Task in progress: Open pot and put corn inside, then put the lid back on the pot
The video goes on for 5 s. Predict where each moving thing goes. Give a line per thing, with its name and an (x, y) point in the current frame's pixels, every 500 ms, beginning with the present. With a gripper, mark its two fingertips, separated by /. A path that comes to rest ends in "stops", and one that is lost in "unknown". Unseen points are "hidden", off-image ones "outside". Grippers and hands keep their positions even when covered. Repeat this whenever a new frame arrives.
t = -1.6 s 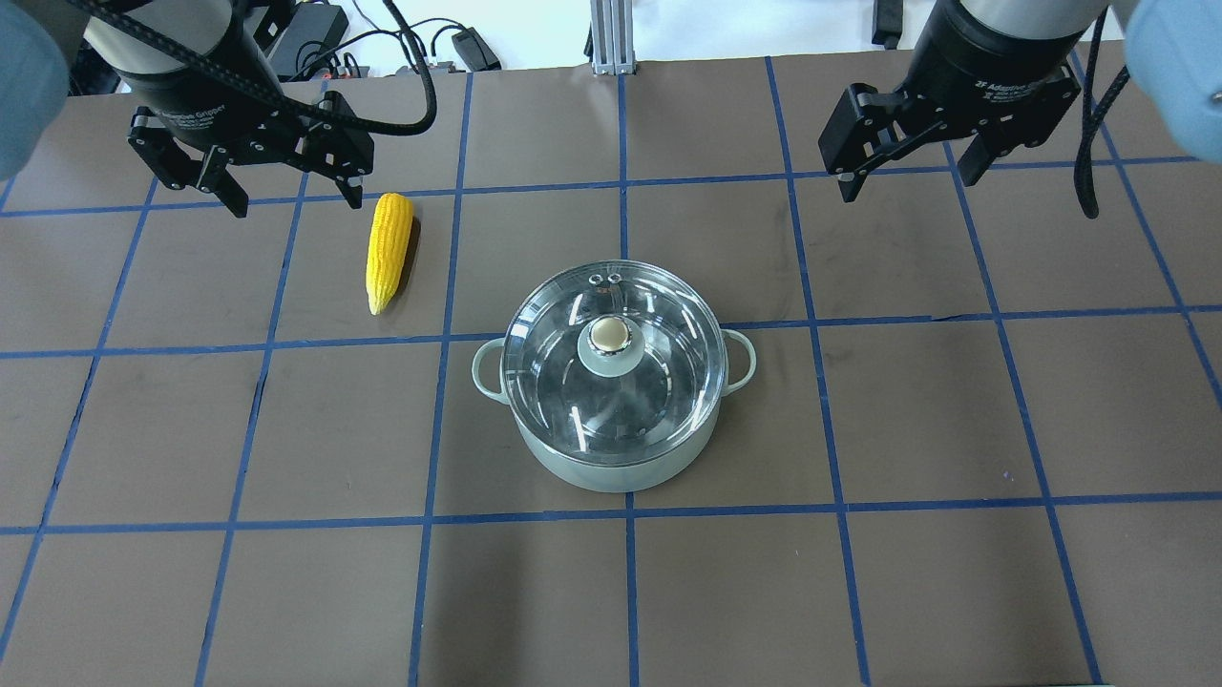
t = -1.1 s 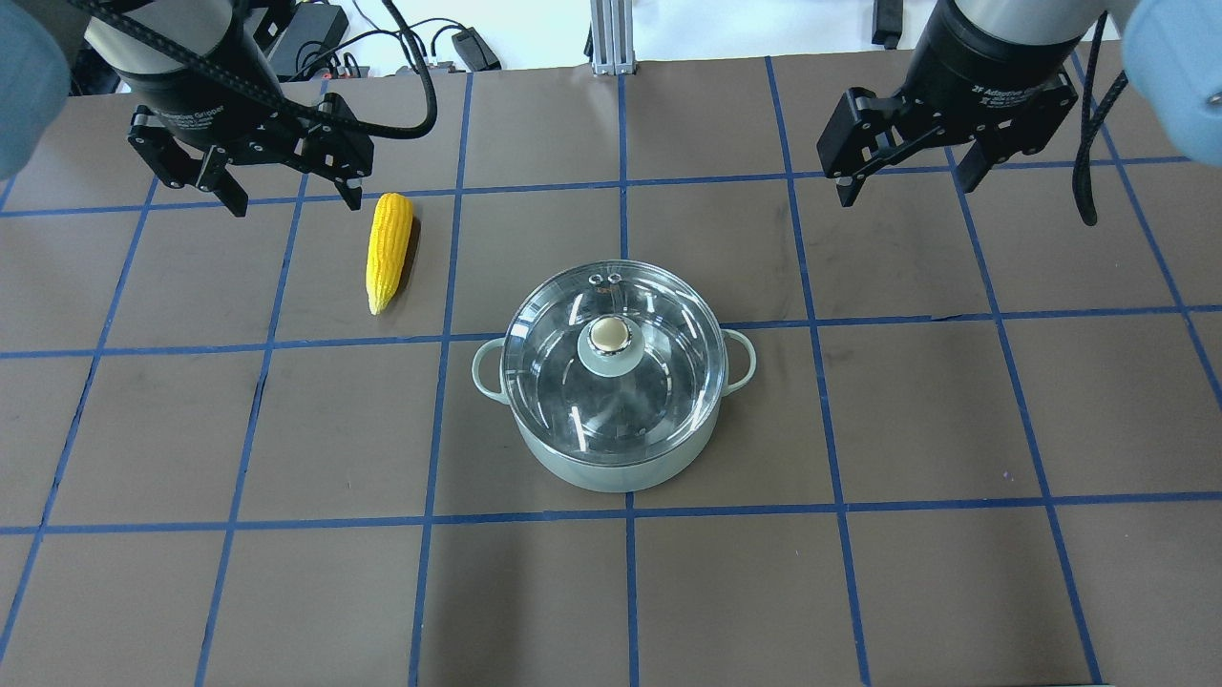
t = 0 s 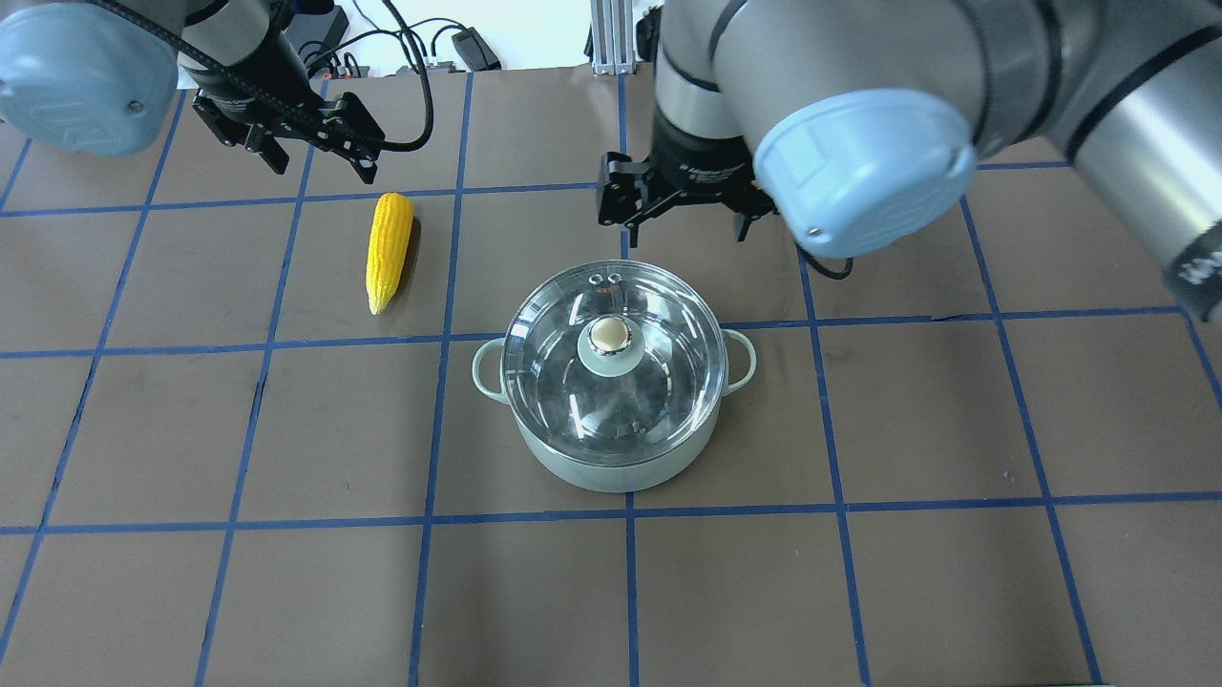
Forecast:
yellow corn cob: (389, 252) (389, 252) (389, 252) (389, 252) (385, 251) (381, 250) (378, 239) (406, 221) (487, 227) (574, 289) (602, 358)
glass pot lid: (613, 361) (613, 361) (613, 361) (615, 358) (645, 323) (674, 289) (769, 246) (898, 206) (923, 210) (924, 218) (924, 221)
robot's left gripper: (285, 170)/(364, 178) (289, 212)/(358, 217) (328, 243)/(391, 235) (343, 266)/(404, 249) (349, 271)/(408, 253) (359, 277)/(407, 261) (367, 267)/(394, 257) (382, 242)/(411, 230) (479, 248)/(504, 237) (576, 300)/(603, 289) (598, 375)/(625, 366)
robot's right gripper: (616, 256)/(711, 252) (570, 325)/(655, 322) (570, 333)/(651, 330) (577, 339)/(642, 336) (587, 339)/(631, 338) (606, 285)/(652, 284) (760, 196)/(810, 192) (887, 168)/(939, 161) (900, 178)/(952, 170) (901, 186)/(953, 178) (901, 188)/(952, 181)

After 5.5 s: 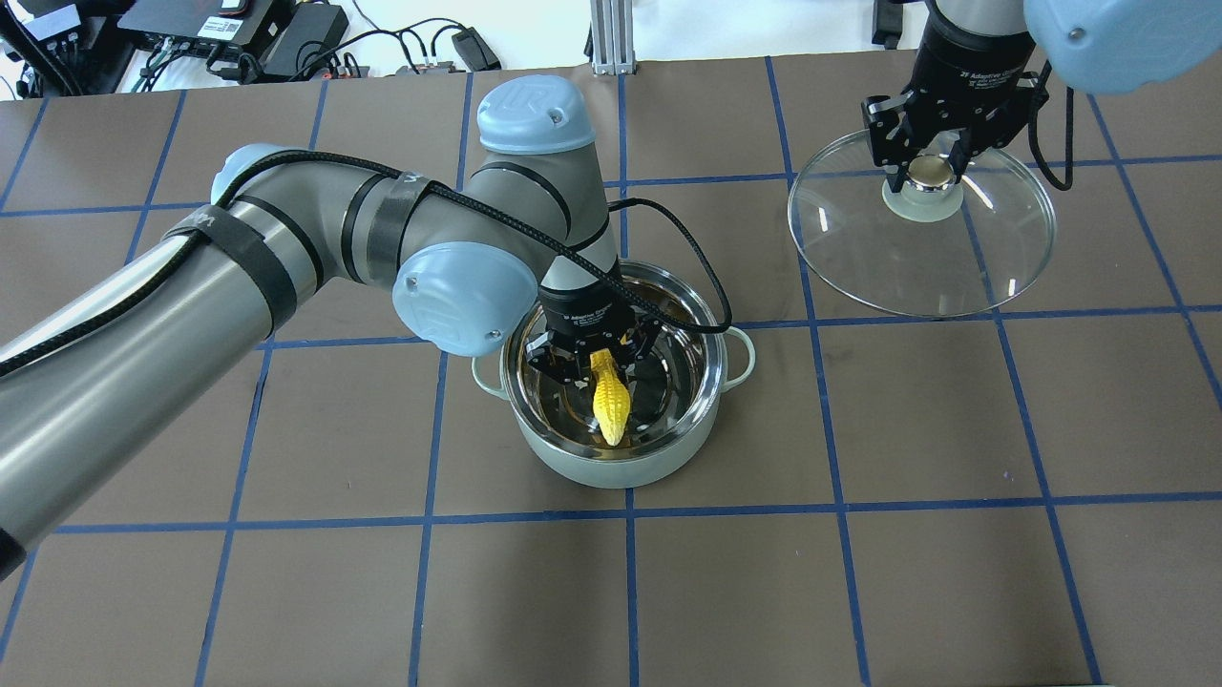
glass pot lid: (922, 221) (918, 221) (891, 221) (824, 241) (726, 275) (632, 333) (604, 357) (607, 357) stops
robot's left gripper: (602, 396)/(628, 388) (593, 398)/(655, 377) (572, 363)/(653, 334) (494, 278)/(585, 269) (357, 211)/(452, 210) (291, 186)/(389, 191) (262, 201)/(362, 206) (269, 232)/(367, 236) stops
robot's right gripper: (899, 189)/(950, 181) (896, 188)/(947, 181) (886, 186)/(938, 180) (812, 198)/(863, 194) (685, 243)/(735, 241) (588, 304)/(634, 304) (576, 320)/(621, 320) (583, 321)/(627, 320) (588, 326)/(631, 325) stops

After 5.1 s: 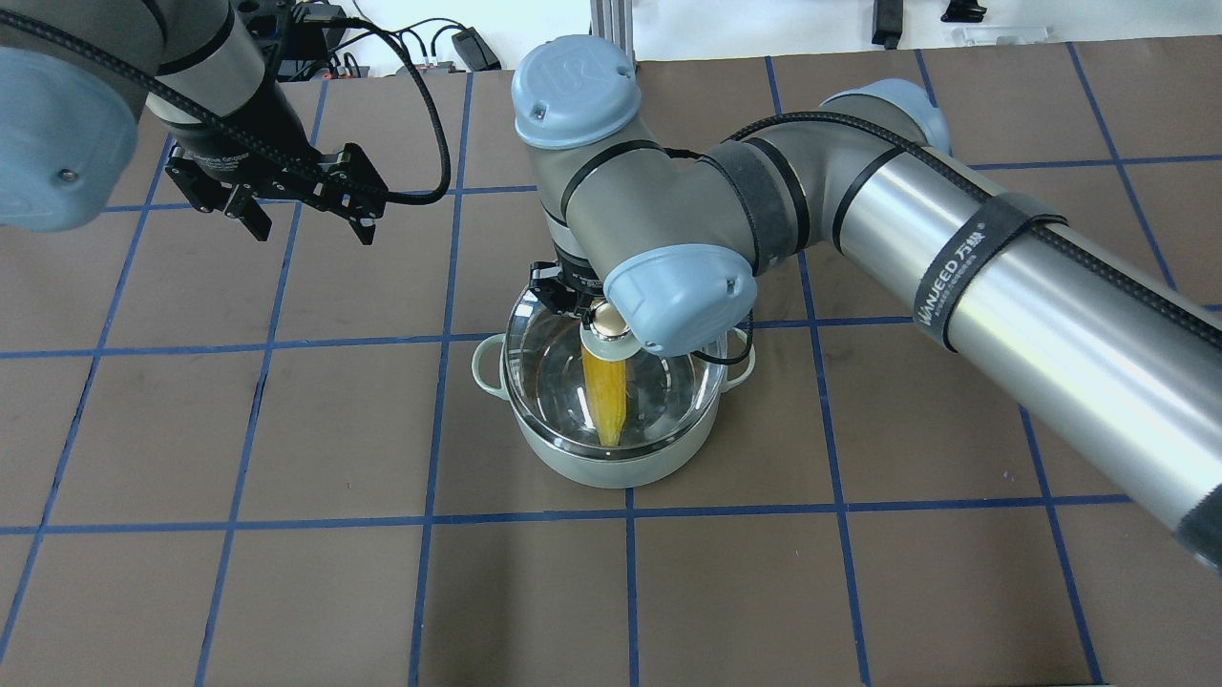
robot's left gripper: (274, 235)/(371, 239) (270, 233)/(368, 238) (277, 225)/(373, 230) (266, 216)/(365, 222) (251, 225)/(352, 232) (255, 230)/(354, 238) (259, 234)/(357, 242) (269, 228)/(367, 234) stops
robot's right gripper: (593, 325)/(637, 325) (593, 327)/(637, 327) (587, 330)/(631, 332) (589, 337)/(633, 338) (588, 332)/(632, 332) (588, 330)/(633, 330) (583, 314)/(652, 313) (702, 239)/(795, 231) (798, 220)/(903, 199) (824, 216)/(930, 196) (816, 212)/(922, 194)

